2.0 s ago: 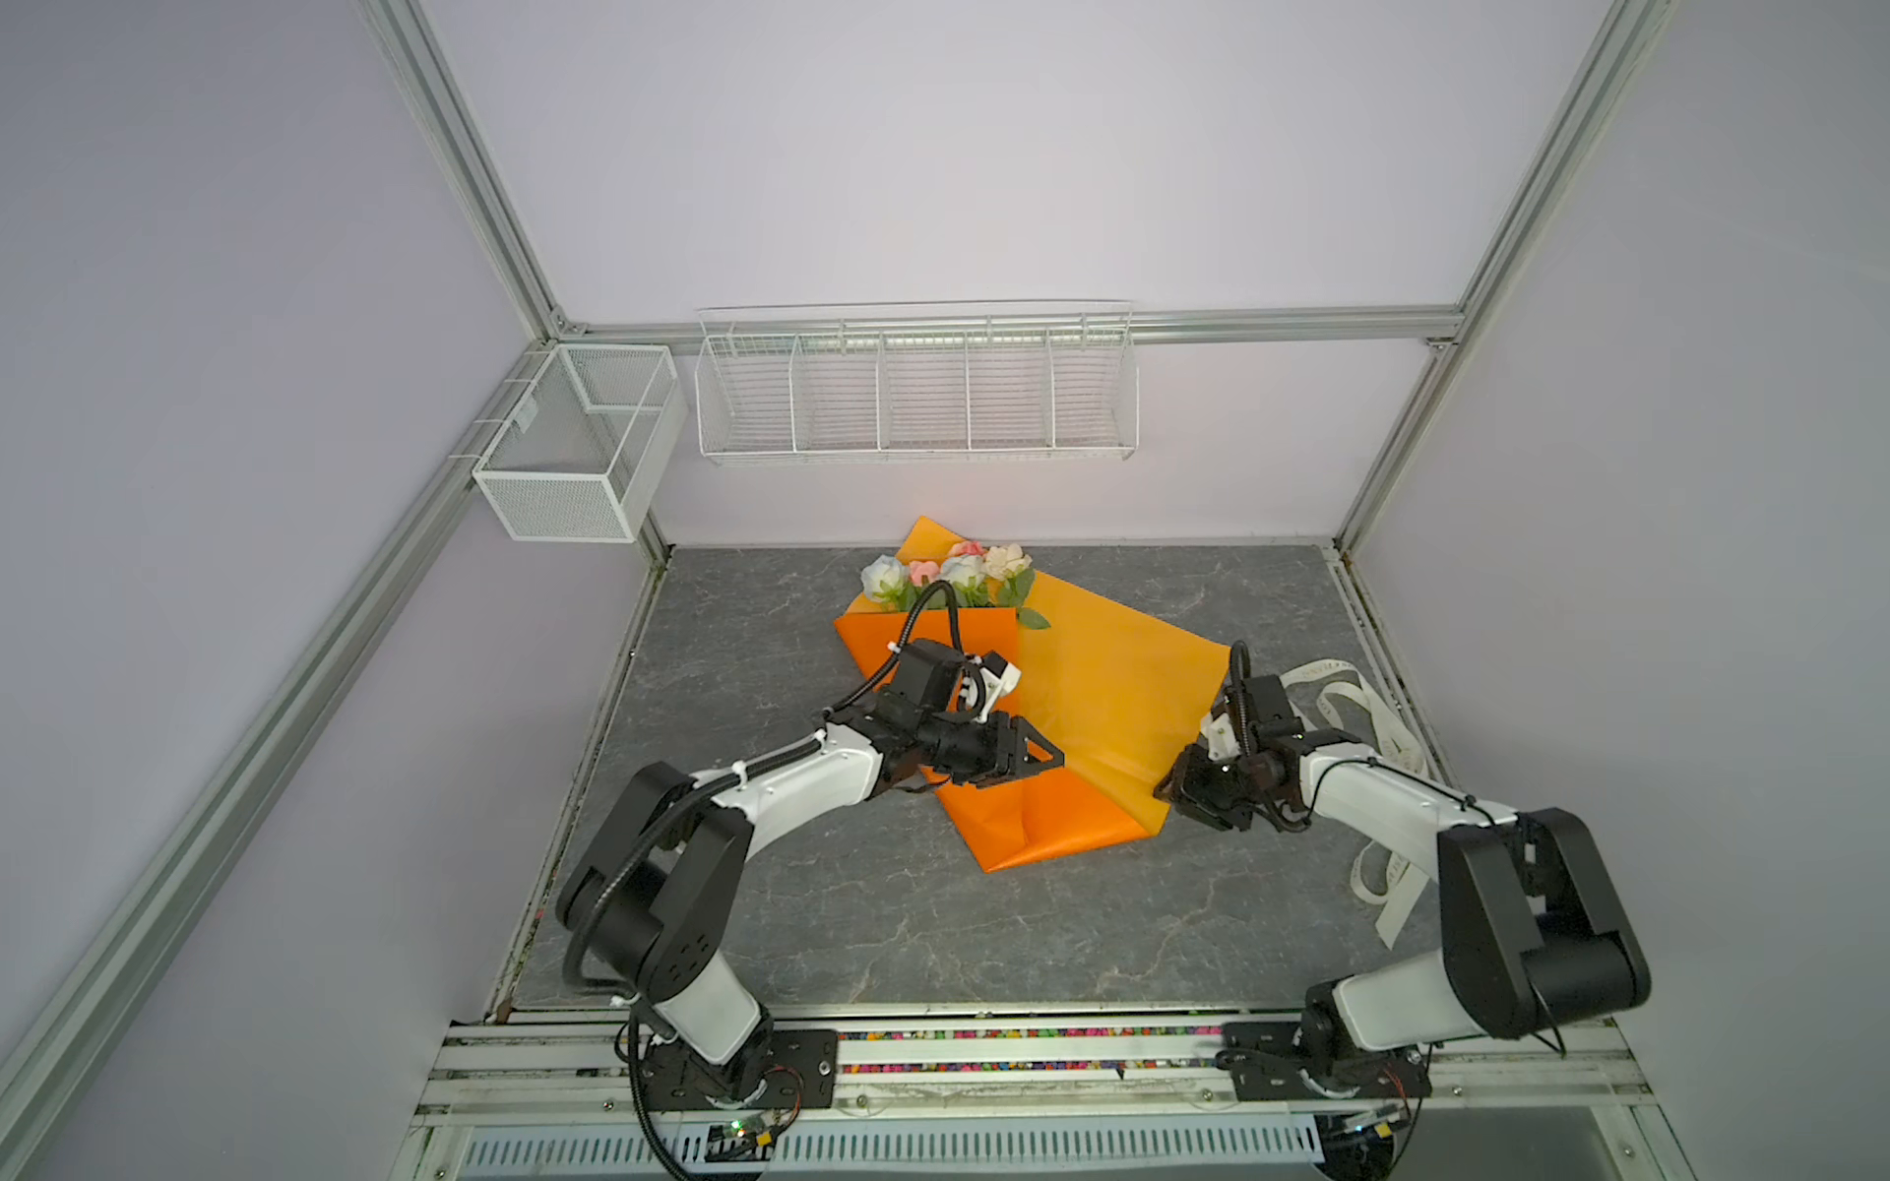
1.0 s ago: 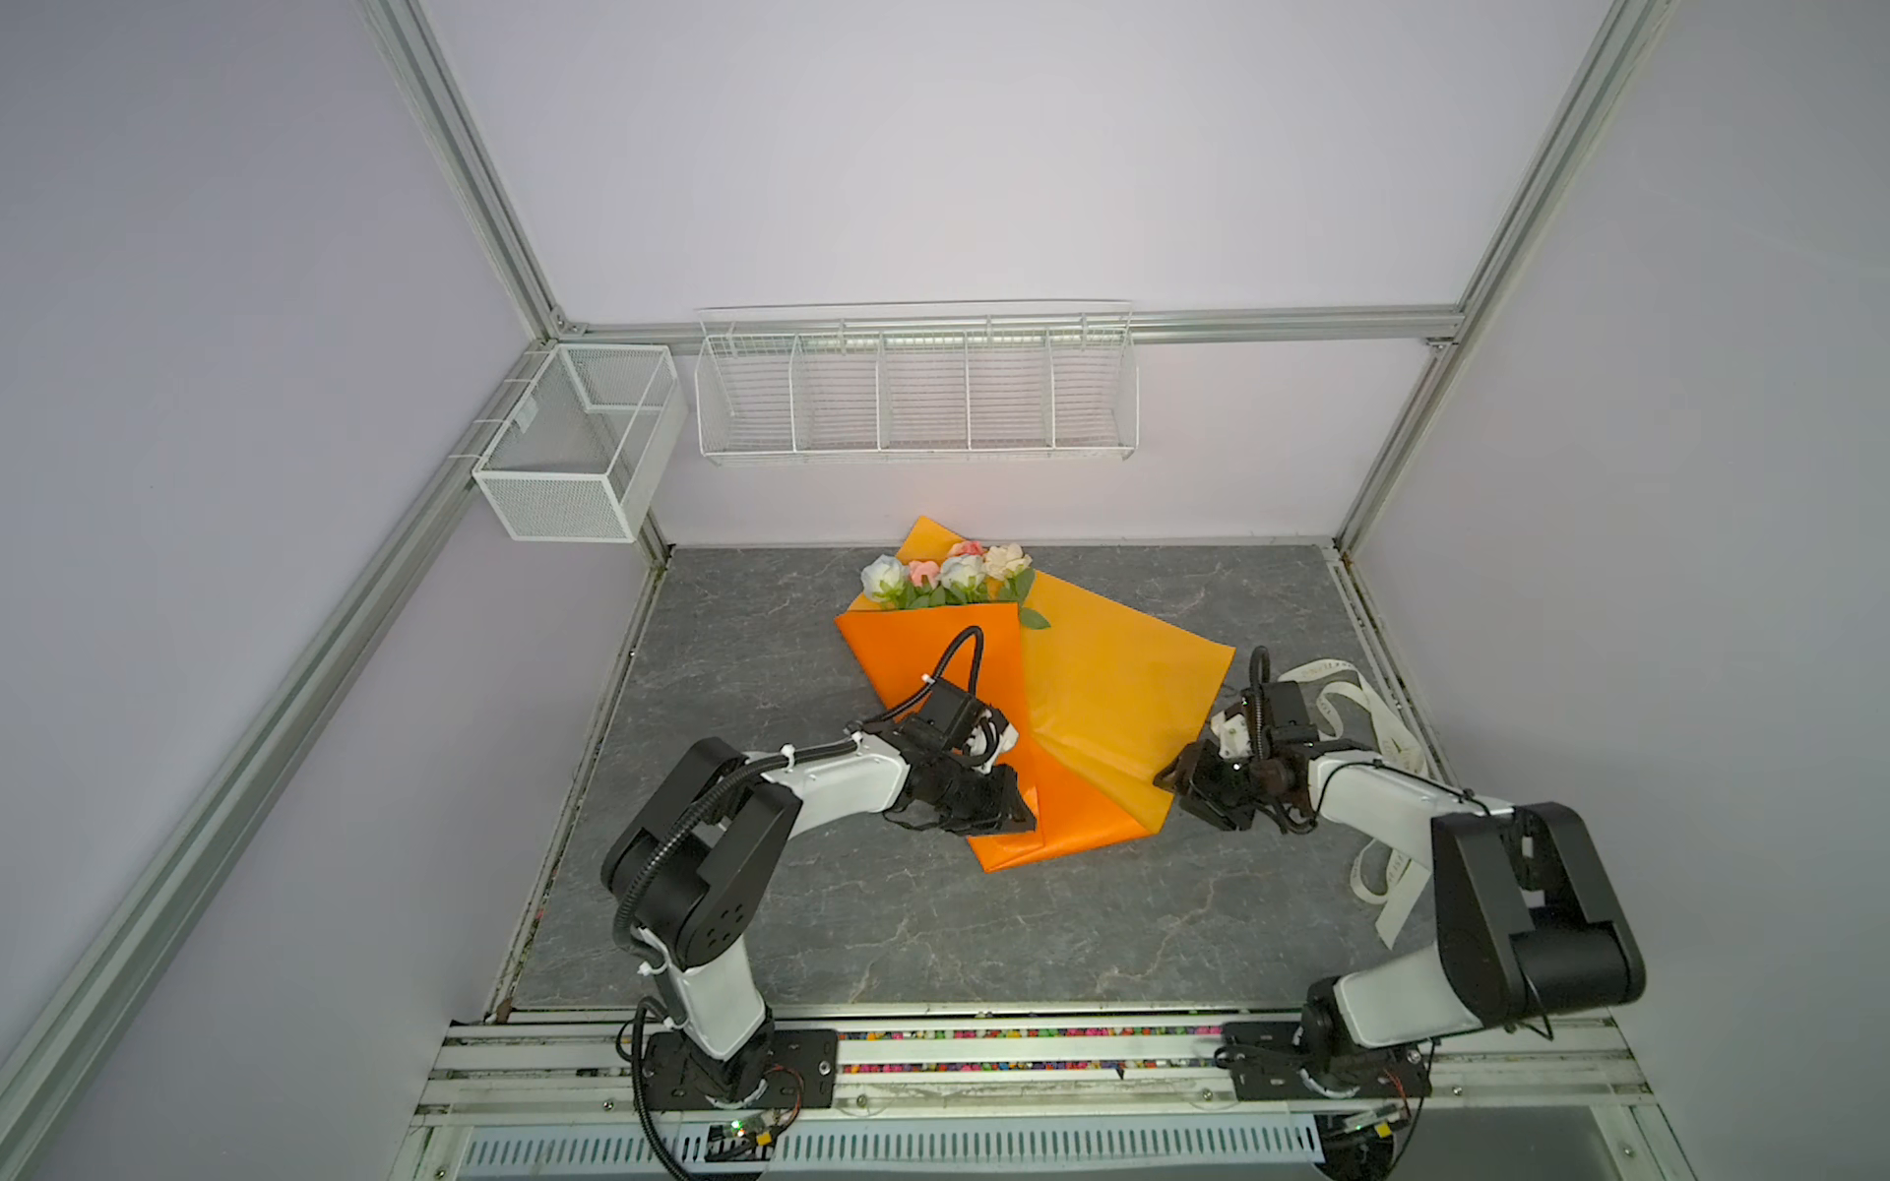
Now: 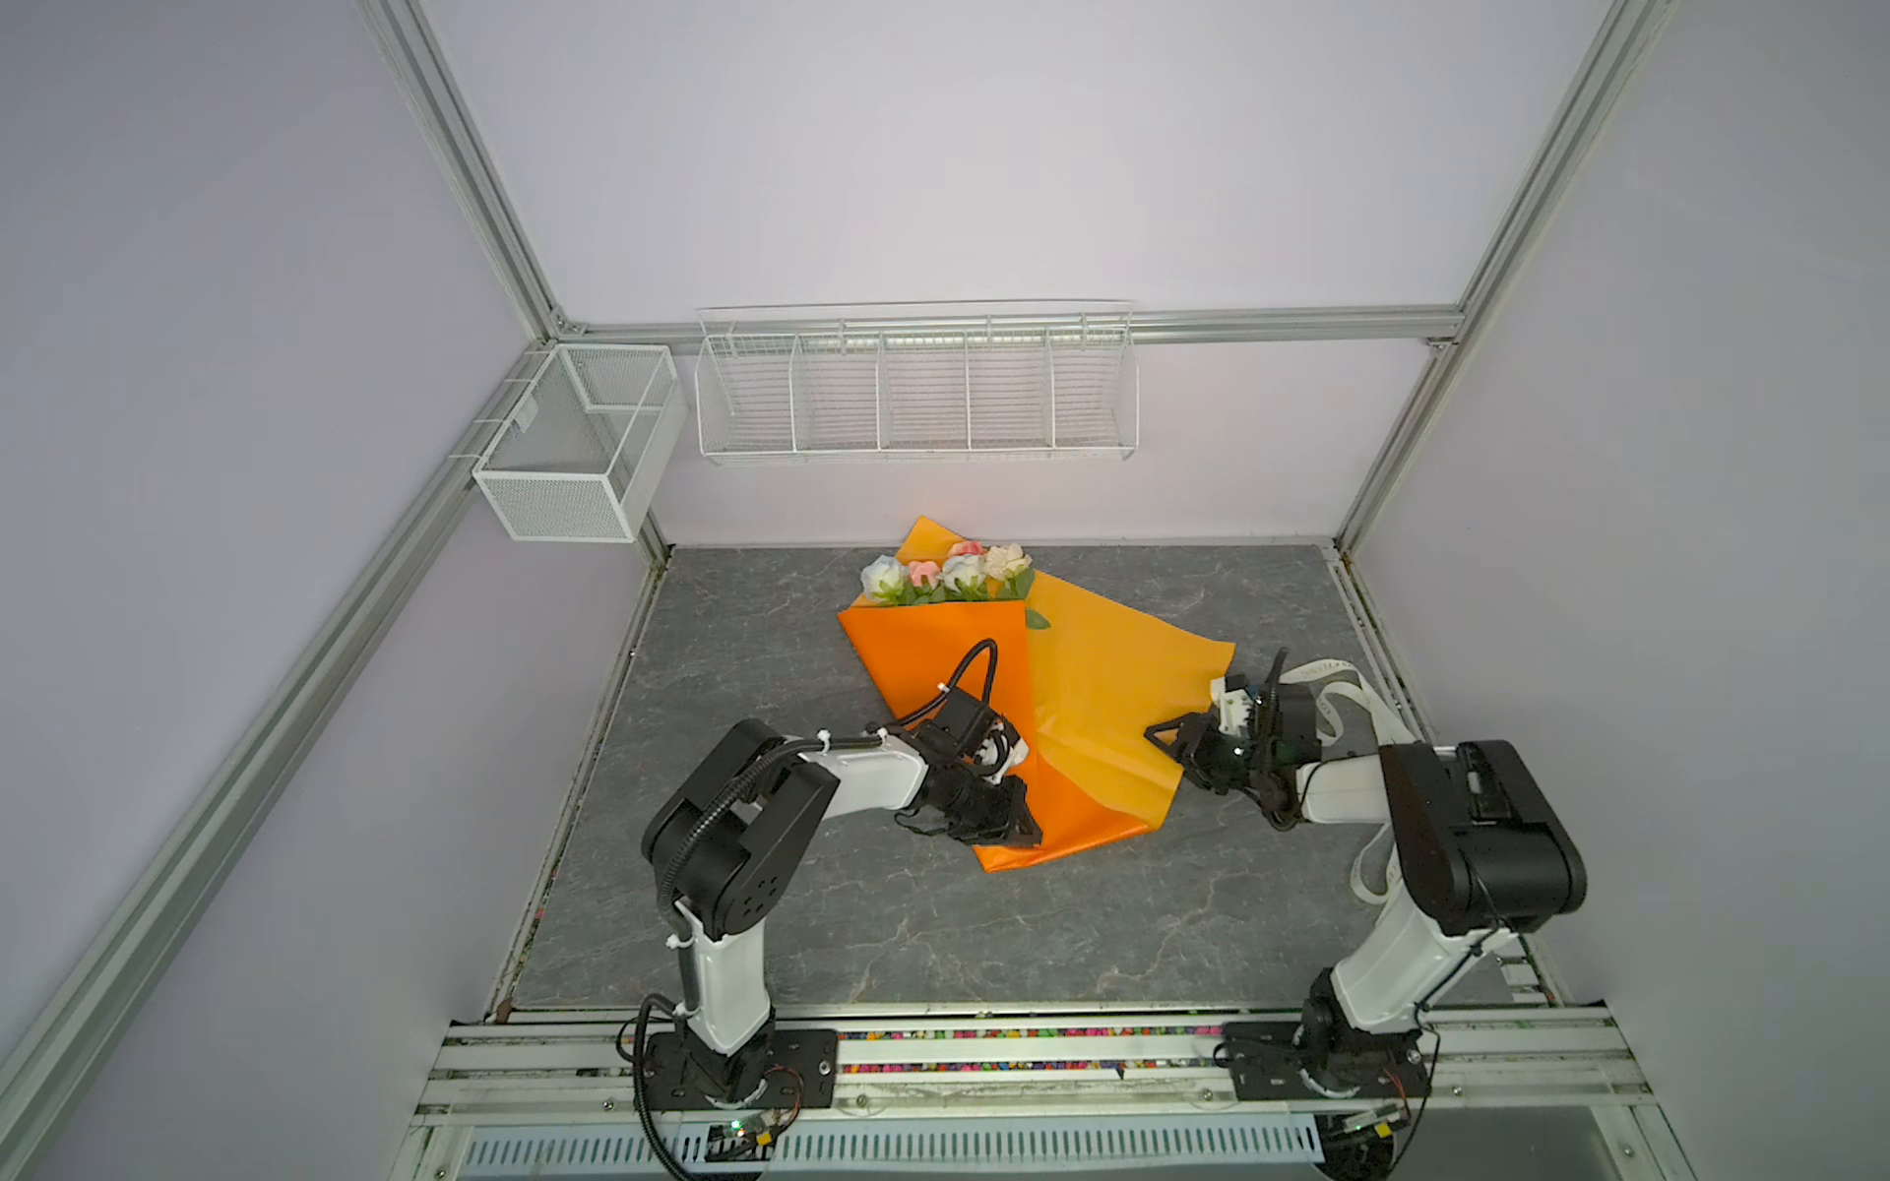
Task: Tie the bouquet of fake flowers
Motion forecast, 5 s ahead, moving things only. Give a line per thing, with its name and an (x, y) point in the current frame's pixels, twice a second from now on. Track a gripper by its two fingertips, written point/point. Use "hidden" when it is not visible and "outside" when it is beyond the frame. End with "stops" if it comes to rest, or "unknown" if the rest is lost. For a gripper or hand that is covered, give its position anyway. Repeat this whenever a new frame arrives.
flower bouquet in orange paper: (1031, 688) (1026, 683) (1011, 673) (990, 670) (982, 670) (977, 670) (973, 670) stops
left gripper: (1043, 833)/(1036, 844) (1050, 835)/(1044, 847) (1051, 831)/(1045, 843) (1044, 826)/(1038, 838) (1044, 782)/(1038, 794) (1047, 746)/(1041, 758) (1035, 722)/(1029, 734) (1016, 707)/(1010, 719) (1010, 785)/(1004, 797) (1013, 785)/(1007, 797) (933, 750)/(930, 762)
right gripper: (1143, 729)/(1149, 738) (1135, 717)/(1141, 726) (1101, 681)/(1107, 690) (1054, 689)/(1060, 700) (1038, 704)/(1044, 716) (1037, 704)/(1043, 716) (1035, 704)/(1041, 716) (1032, 705)/(1038, 717) (1022, 703)/(1028, 715) (998, 712)/(1004, 723) (972, 715)/(978, 726)

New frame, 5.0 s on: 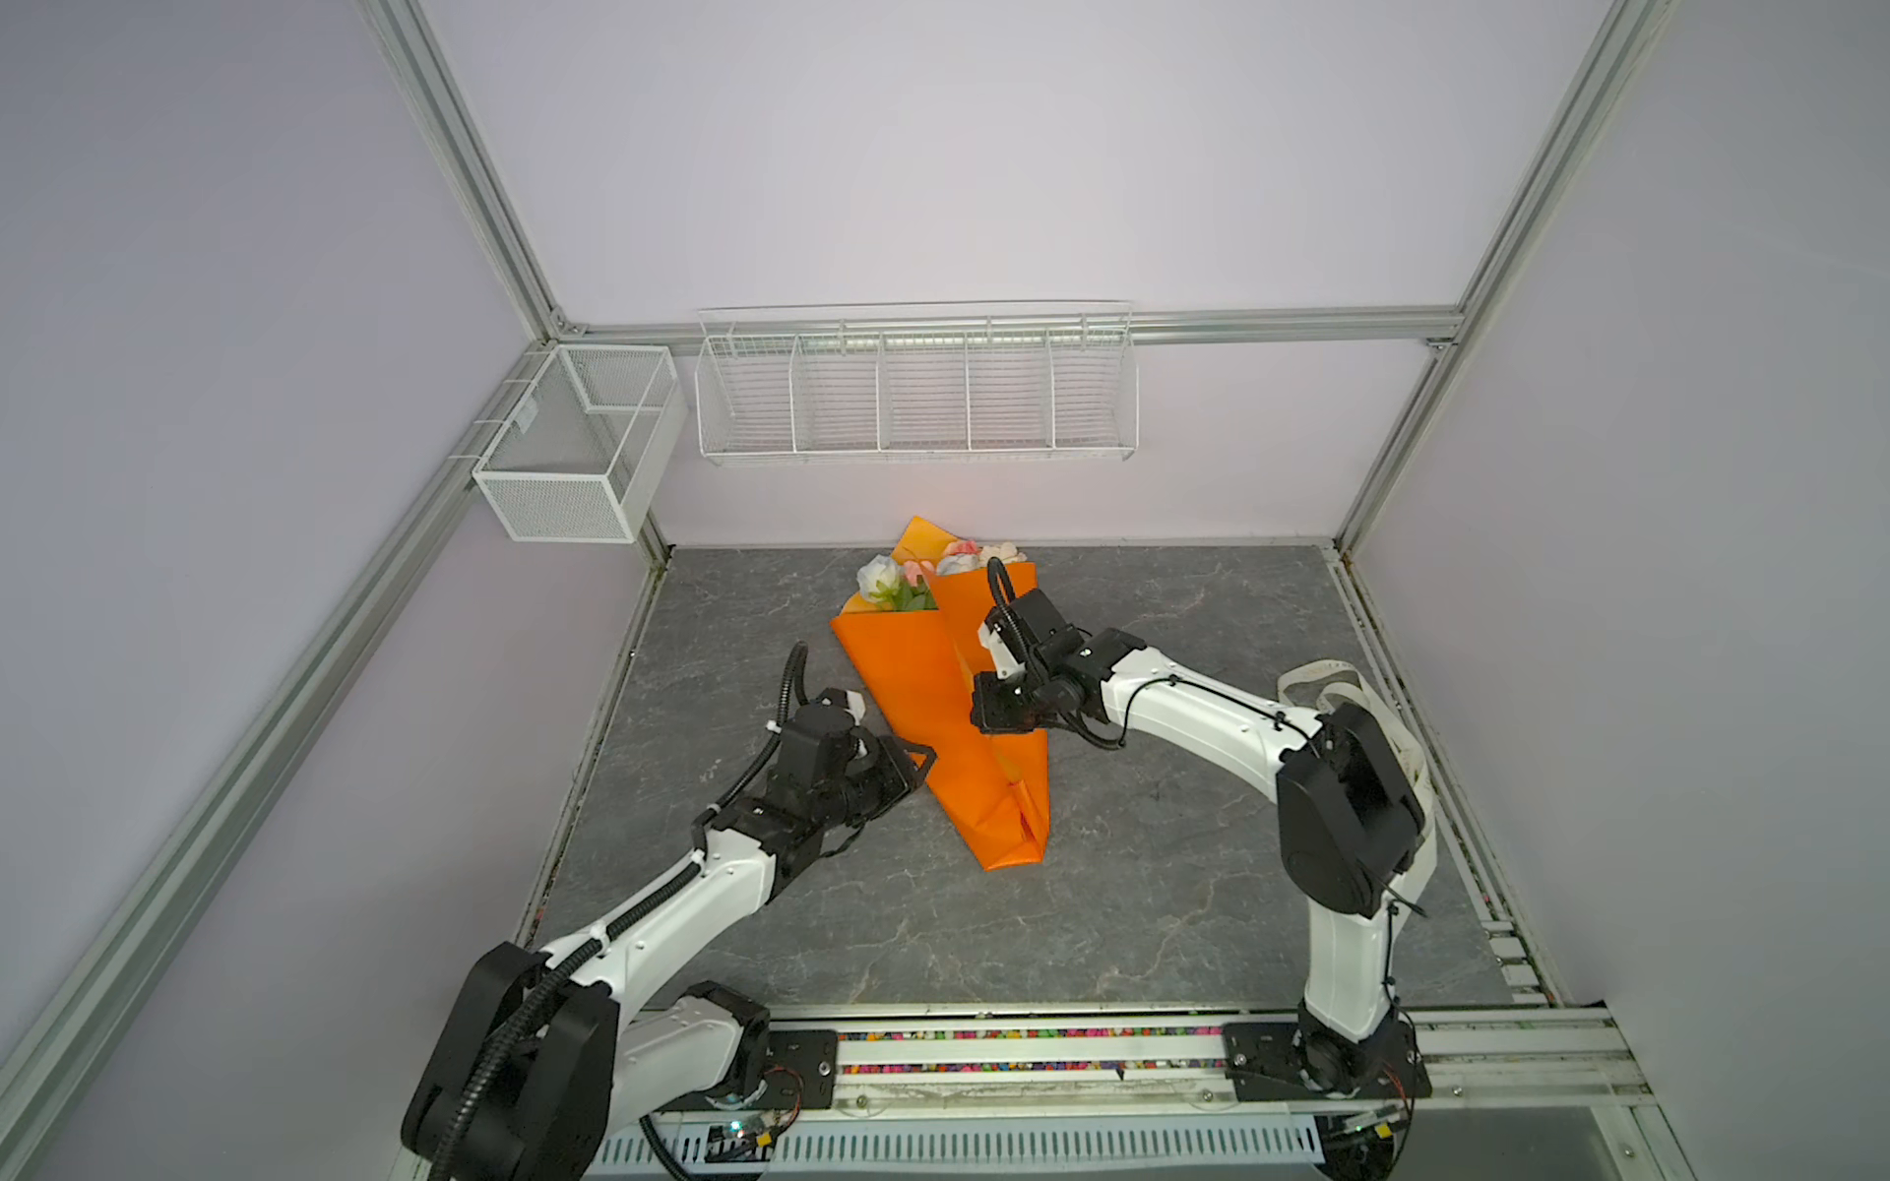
left gripper: (933, 750)/(930, 762) (944, 763)/(941, 775) (944, 739)/(941, 750) (942, 692)/(939, 701) (935, 678)/(932, 687) (941, 675)/(938, 684) (945, 674)/(942, 683) (943, 676)/(940, 685) (936, 682)/(926, 702) (954, 735)/(940, 761) (990, 807)/(986, 818)
right gripper: (972, 715)/(978, 726) (954, 719)/(960, 730) (945, 721)/(951, 733) (940, 723)/(946, 735) (970, 745)/(981, 765) (989, 839)/(1000, 860) (996, 842)/(1011, 873) (1015, 813)/(1027, 841) (1007, 804)/(1016, 818) stops

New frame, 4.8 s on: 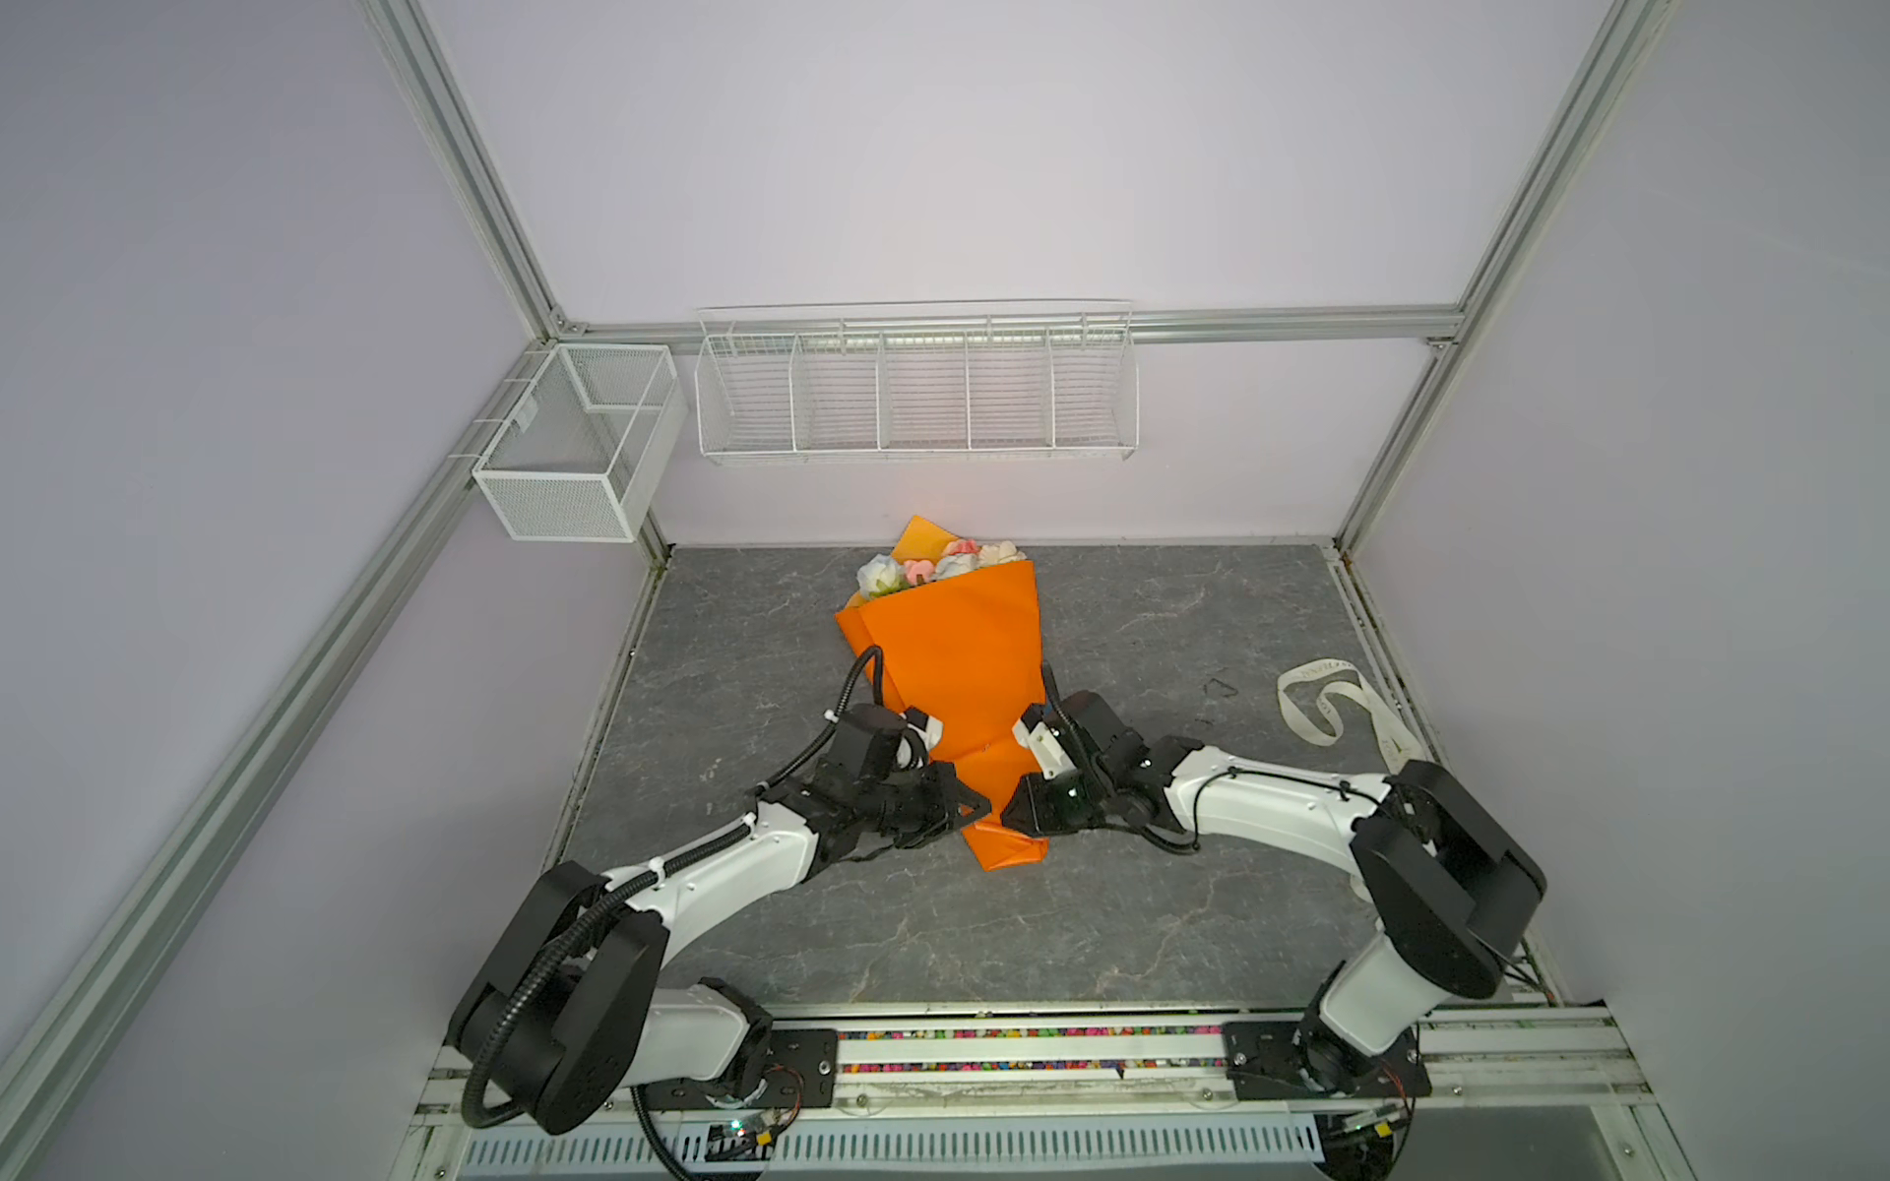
left gripper: (989, 800)/(986, 812) (990, 816)/(986, 828) (992, 832)/(986, 844) (993, 839)/(987, 850) (995, 839)/(989, 850) (997, 839)/(991, 850) (1011, 778)/(1008, 789) (988, 738)/(983, 749) (982, 743)/(976, 755) (960, 733)/(954, 745) (954, 729)/(948, 741)
right gripper: (1001, 815)/(1010, 827) (1006, 821)/(1015, 833) (1011, 827)/(1020, 839) (1023, 836)/(1031, 848) (1039, 846)/(1048, 858) (1051, 838)/(1060, 850) (1054, 824)/(1063, 836) (1013, 782)/(1022, 792) (991, 767)/(1000, 776) (977, 808)/(986, 817) (977, 830)/(986, 841)

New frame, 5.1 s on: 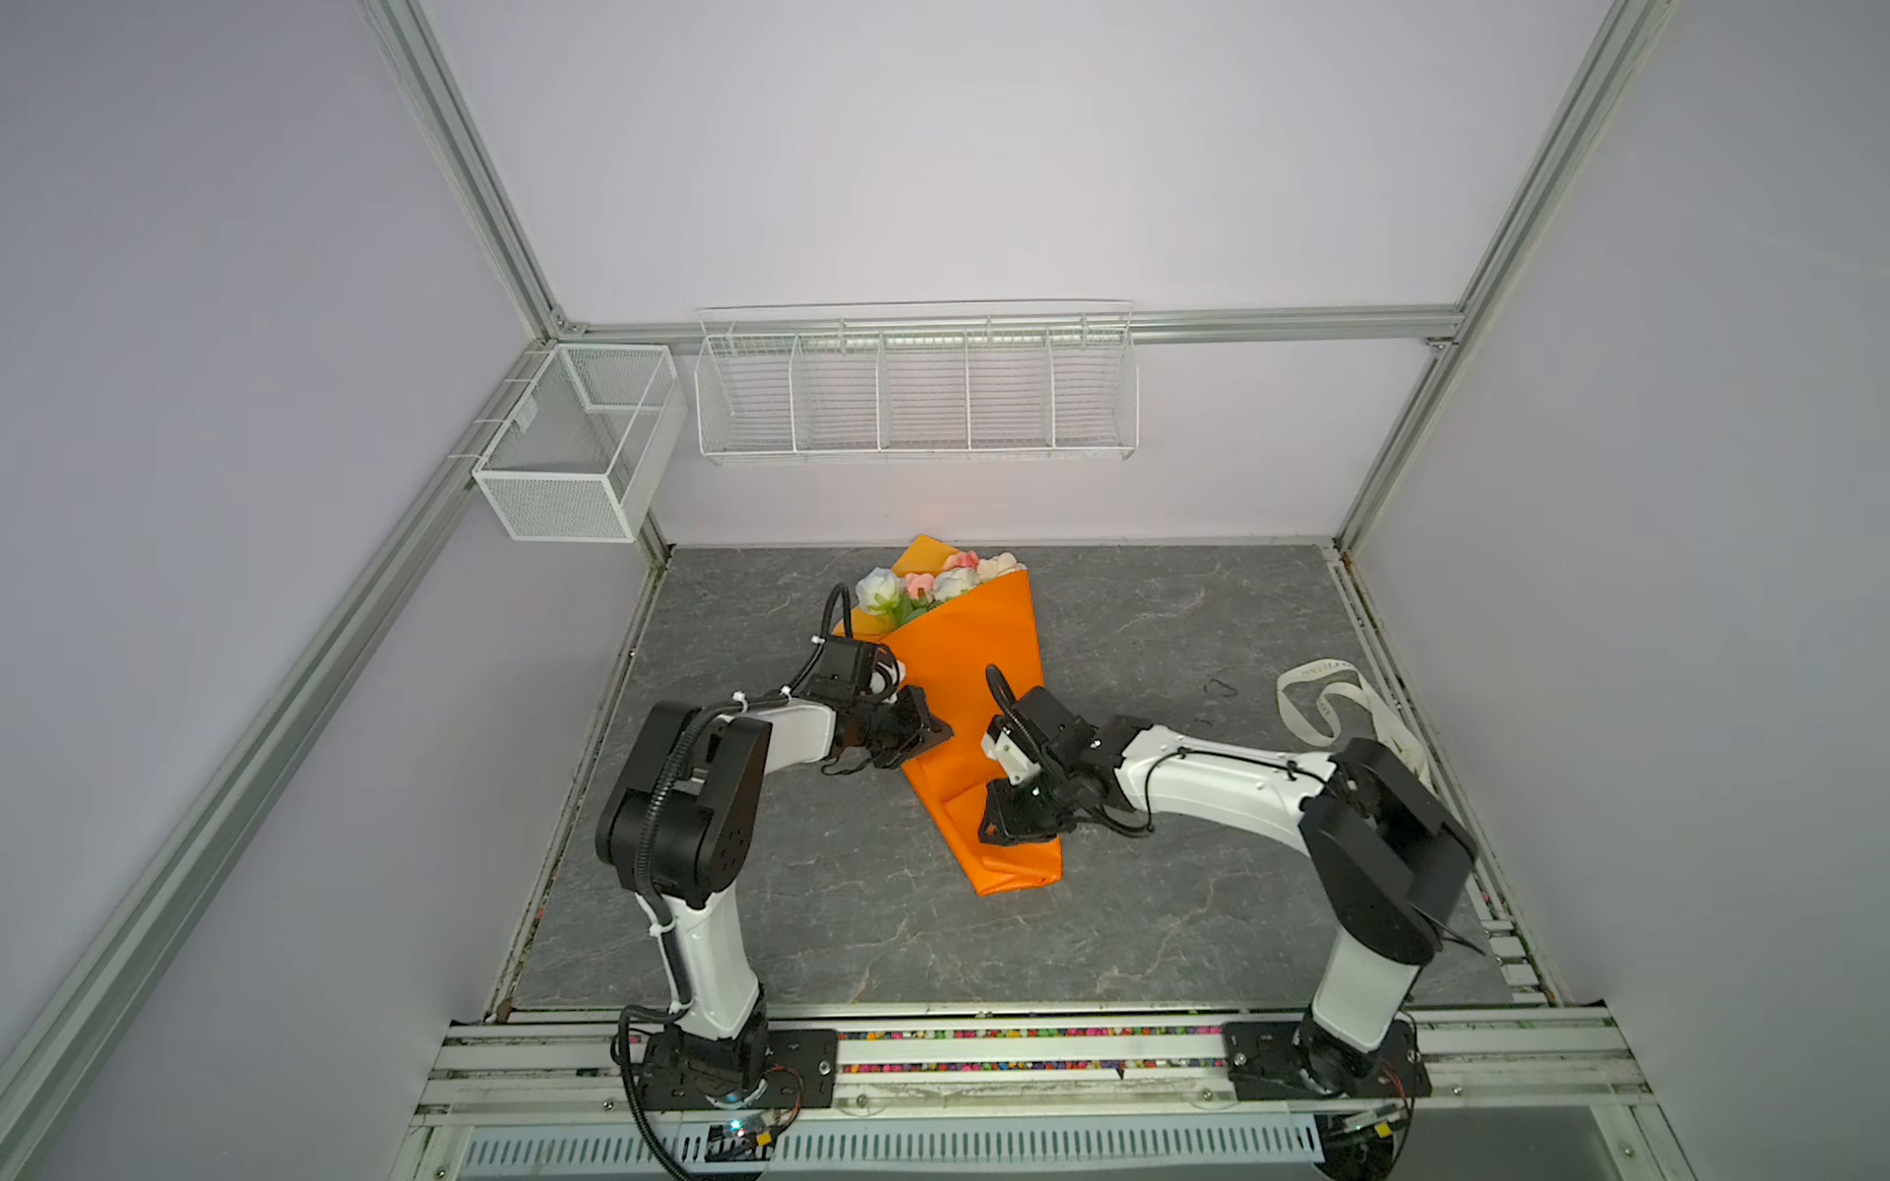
flower bouquet in orange paper: (963, 694) (963, 696) (963, 697) (963, 700) (969, 709) (969, 709) (969, 709) (969, 709) (969, 704) (970, 680) (961, 646)
left gripper: (954, 729)/(948, 741) (954, 732)/(948, 744) (954, 729)/(948, 741) (954, 729)/(948, 741) (951, 729)/(945, 741) (951, 729)/(945, 741) (948, 718)/(945, 732) (906, 681)/(923, 710) (898, 700)/(923, 726) (908, 694)/(922, 707) (885, 655)/(897, 670)
right gripper: (978, 833)/(986, 844) (997, 862)/(1006, 871) (1004, 806)/(1012, 815) (978, 803)/(986, 812) (1022, 738)/(1031, 747) (1016, 641)/(1025, 653) (1016, 656)/(1025, 665) (1038, 683)/(1052, 696) (1028, 704)/(1045, 715) (1018, 691)/(1029, 700) (1010, 665)/(1022, 674)

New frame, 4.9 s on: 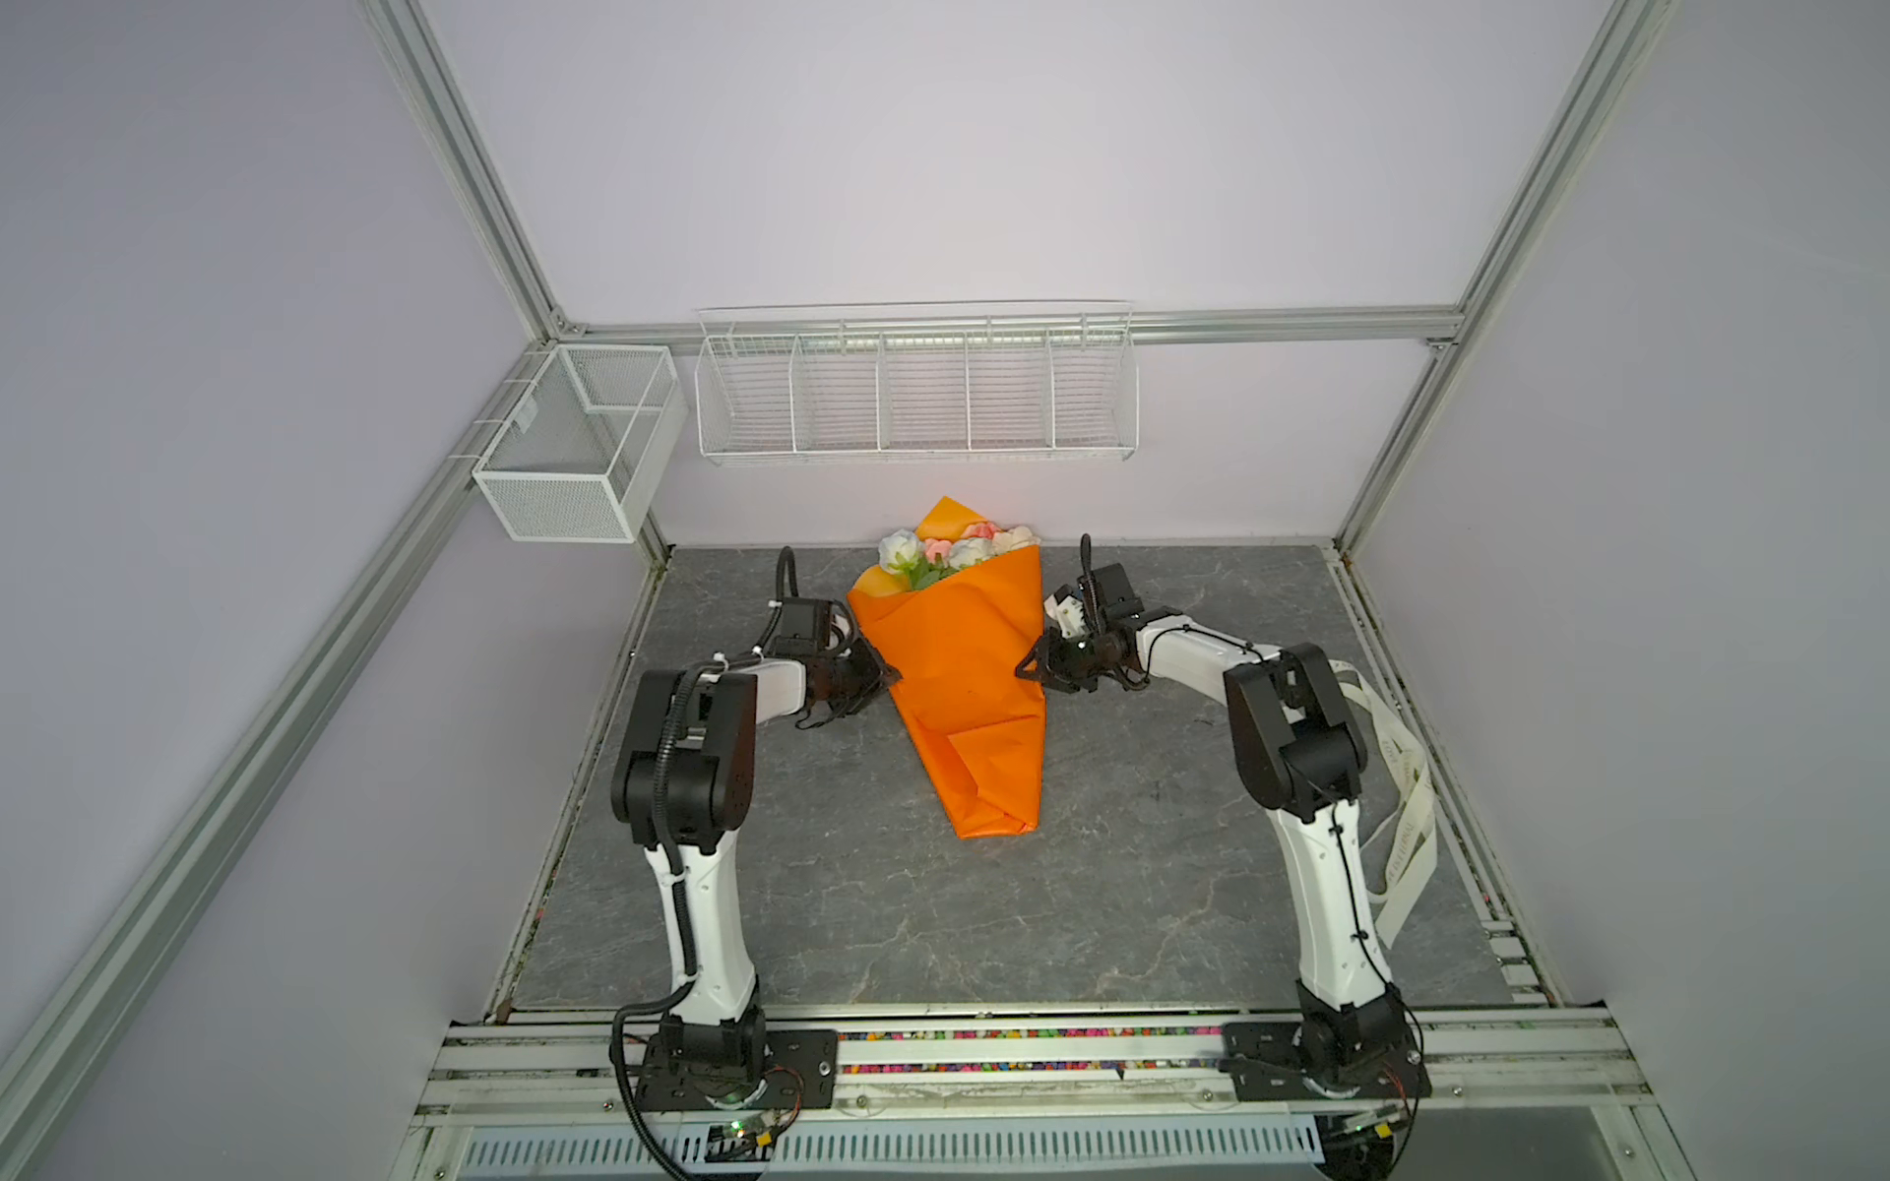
cream ribbon: (1382, 782) (1382, 782) (1382, 782) (1382, 782) (1382, 782) (1382, 782) (1361, 775) (1229, 742) (1167, 724) stops
left gripper: (889, 661)/(901, 676) (871, 632)/(883, 647) (850, 599)/(877, 620) (865, 609)/(889, 627) (918, 635)/(933, 651) (981, 664)/(985, 678) (1009, 676)/(1007, 693) (1043, 699)/(1026, 729) (1103, 708)/(1080, 739) (1117, 725)/(1097, 748) (1129, 734)/(1112, 751)
right gripper: (1013, 670)/(1025, 679) (998, 647)/(1010, 655) (1090, 602)/(1107, 620) (1267, 696)/(1282, 714) (1292, 703)/(1306, 718) (1278, 688)/(1293, 701) (1265, 674)/(1279, 683) (1207, 593)/(1213, 602) (1177, 556)/(1180, 565) (1171, 563)/(1174, 572) (1167, 567)/(1170, 576)

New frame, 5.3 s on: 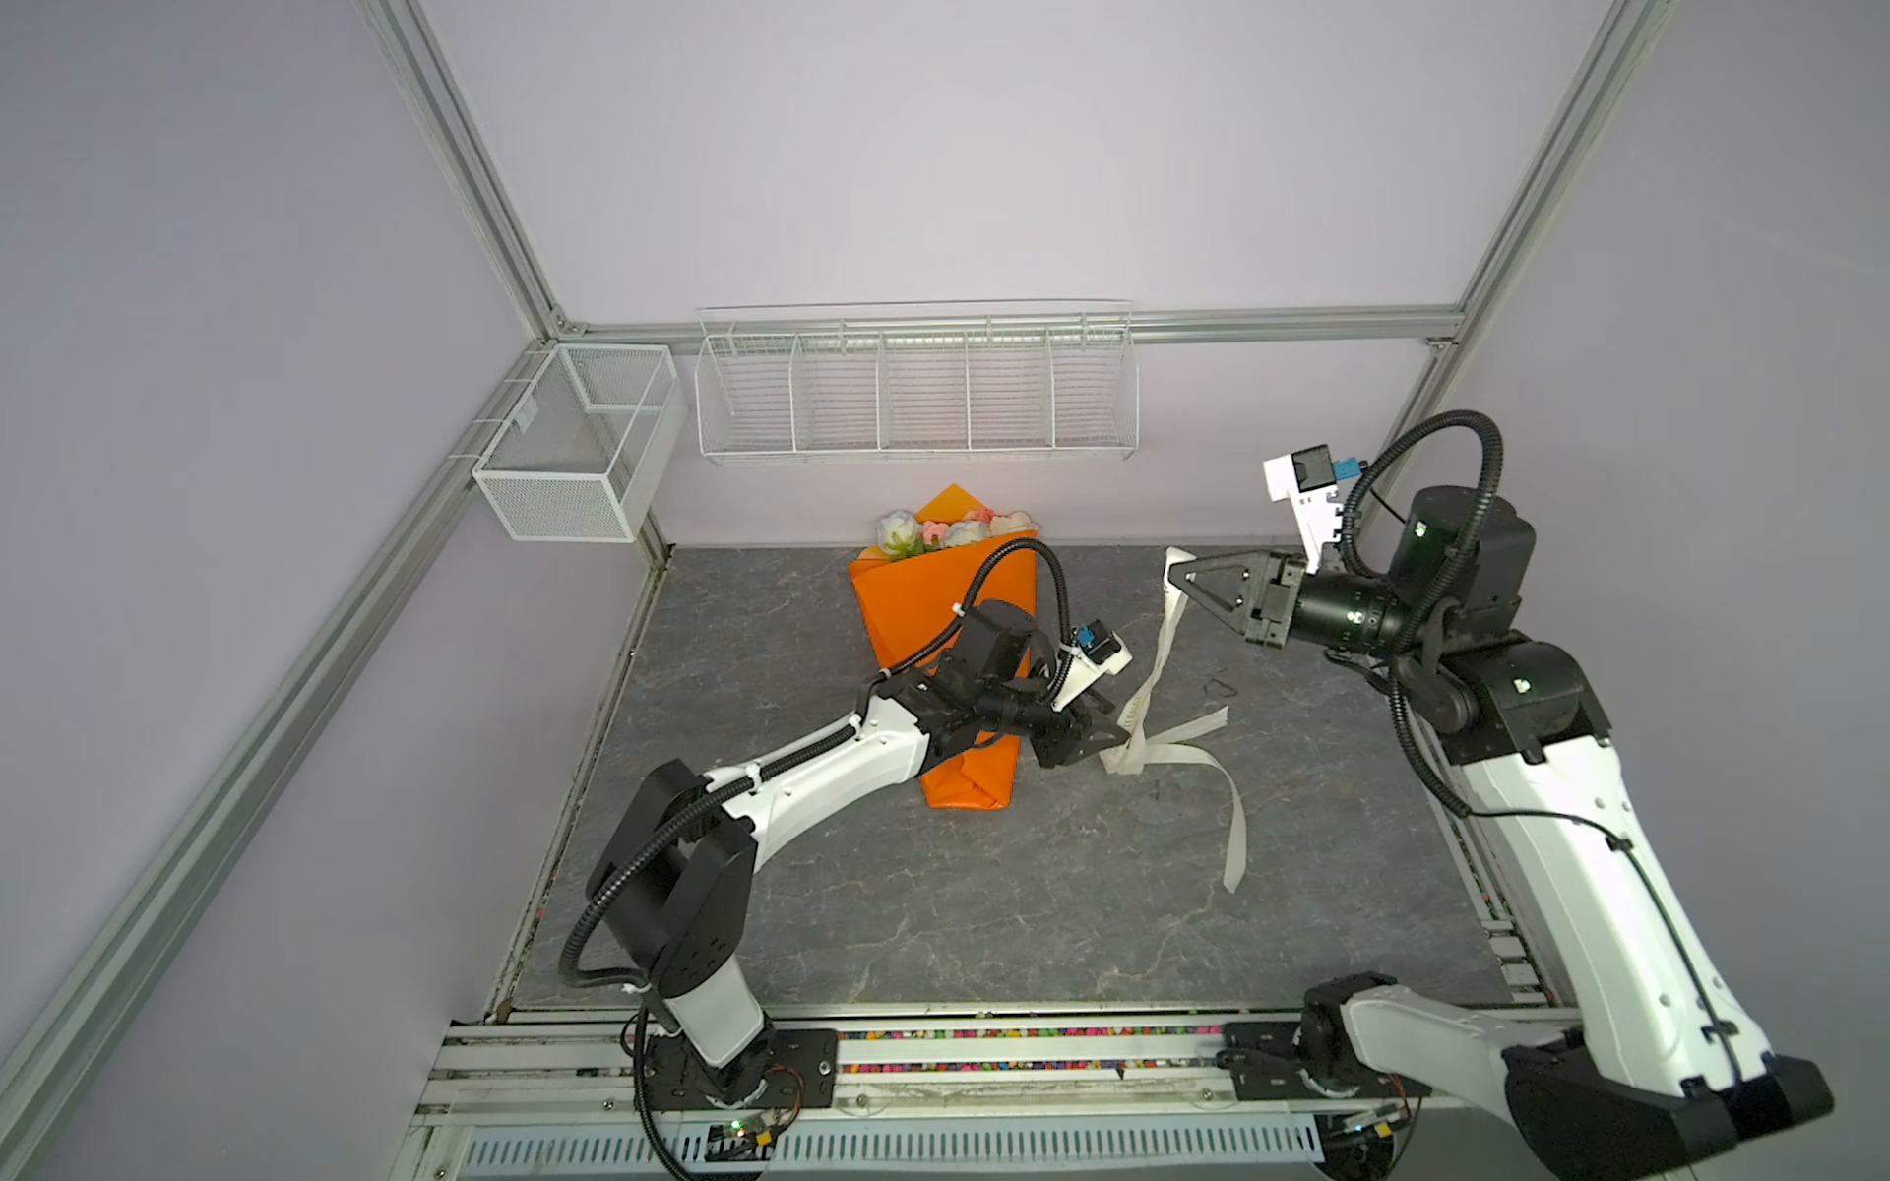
cream ribbon: (1167, 729) (1166, 727) (1164, 707) (1167, 678) (1088, 813) (1057, 852) (1057, 853) (1060, 853) (1072, 853) stops
left gripper: (1134, 732)/(1119, 747) (1115, 704)/(1104, 715) (1053, 654)/(1047, 663) (1000, 636)/(994, 645) (911, 758)/(905, 767) (892, 804)/(886, 813) (894, 806)/(889, 815) (898, 803)/(892, 812) (918, 794)/(912, 803) stops
right gripper: (1167, 567)/(1170, 576) (1204, 585)/(1207, 594) (1345, 605)/(1347, 617) (1431, 548)/(1428, 561) (1223, 720)/(1235, 736) (1244, 828)/(1269, 853) (1270, 848)/(1301, 881) (1282, 853)/(1317, 895) (1326, 806)/(1341, 830) (1300, 856)/(1328, 899) (1317, 812)/(1341, 847)

